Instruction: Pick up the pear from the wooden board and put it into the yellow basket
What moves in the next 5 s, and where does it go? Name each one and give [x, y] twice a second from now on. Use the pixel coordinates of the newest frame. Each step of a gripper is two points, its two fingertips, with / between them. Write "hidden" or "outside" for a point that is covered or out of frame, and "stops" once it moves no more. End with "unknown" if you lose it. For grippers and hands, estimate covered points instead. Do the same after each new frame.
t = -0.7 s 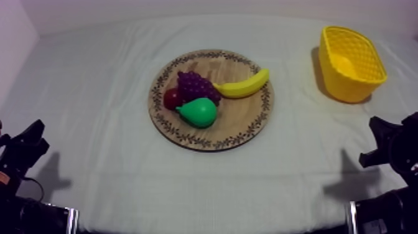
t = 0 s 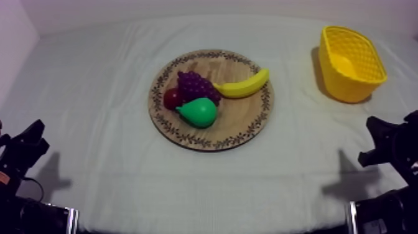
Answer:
green pear: [199, 112] [199, 112] [199, 112] [199, 112] [199, 112] [199, 112] [199, 112] [199, 112] [198, 113] [197, 115] [196, 99]
robot's right gripper: [370, 115]/[370, 115] [364, 85]/[364, 85] [327, 55]/[328, 55] [271, 36]/[271, 36] [218, 58]/[220, 45] [204, 89]/[214, 47] [195, 112]/[209, 68] [192, 123]/[206, 84] [192, 133]/[206, 97] [190, 132]/[201, 102] [190, 123]/[202, 95]

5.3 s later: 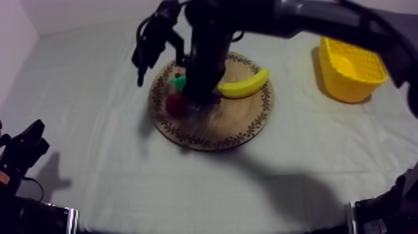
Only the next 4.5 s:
green pear: [195, 86] [214, 38] [280, 13] [338, 16] [363, 35] [353, 58] [339, 72] stops
robot's right gripper: [191, 106]/[204, 76] [203, 63]/[225, 34] [258, 30]/[285, 14] [319, 18]/[345, 13] [341, 34]/[366, 33] [332, 54]/[361, 52] [339, 25]/[373, 24] [361, 16]/[384, 16] [375, 52]/[388, 52] [382, 89]/[383, 89]

